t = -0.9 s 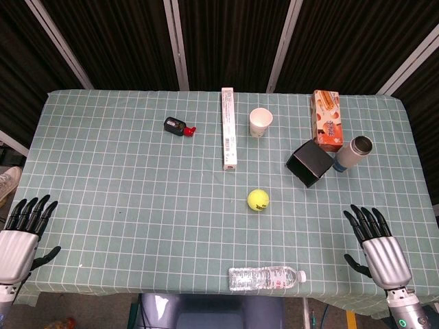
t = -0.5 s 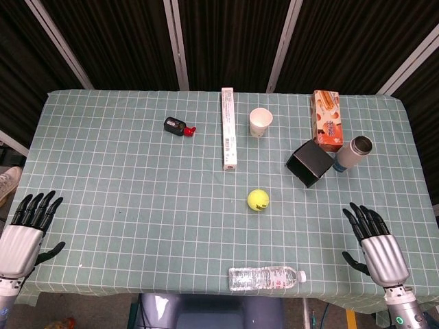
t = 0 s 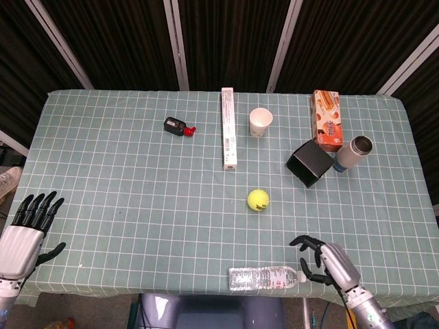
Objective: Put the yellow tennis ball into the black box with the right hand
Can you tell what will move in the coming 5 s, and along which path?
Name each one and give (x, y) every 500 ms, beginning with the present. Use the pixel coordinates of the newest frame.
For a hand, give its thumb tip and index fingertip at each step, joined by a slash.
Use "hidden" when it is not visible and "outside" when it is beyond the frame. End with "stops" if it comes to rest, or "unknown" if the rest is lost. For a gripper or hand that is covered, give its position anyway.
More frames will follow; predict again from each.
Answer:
yellow tennis ball: (258, 200) (258, 200) (258, 200) (258, 200) (258, 195) (261, 189) (261, 189) (263, 186) (272, 178) (287, 172) (302, 173)
clear plastic water bottle: (266, 278) (266, 278) (266, 278) (266, 276) (266, 276) (266, 276) (266, 274) (265, 270) (265, 264) stops
left robot hand: (65, 243)/(63, 199) (64, 241)/(62, 197) (65, 239)/(64, 194) (66, 236)/(65, 191) (66, 234)/(65, 189) (66, 233)/(65, 187) (65, 231)/(65, 186) stops
right robot hand: (302, 259)/(300, 249) (269, 256)/(277, 263) (262, 243)/(260, 244) (258, 229)/(252, 228) (257, 219)/(252, 217) (257, 213)/(252, 210) (254, 210)/(247, 206) (254, 201)/(248, 195) (258, 189)/(253, 183) (265, 178)/(263, 171) (276, 175)/(279, 168)

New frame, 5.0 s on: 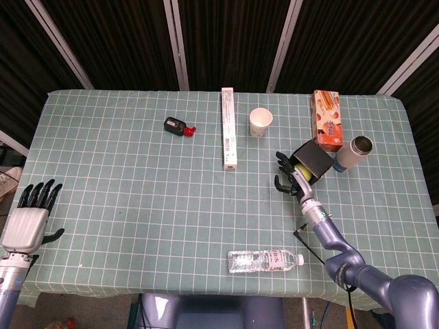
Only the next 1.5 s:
yellow tennis ball: (302, 173) (309, 164) stops
right robot hand: (276, 175)/(279, 168) (290, 182)/(292, 169) (293, 192)/(294, 177) (294, 212)/(291, 195)

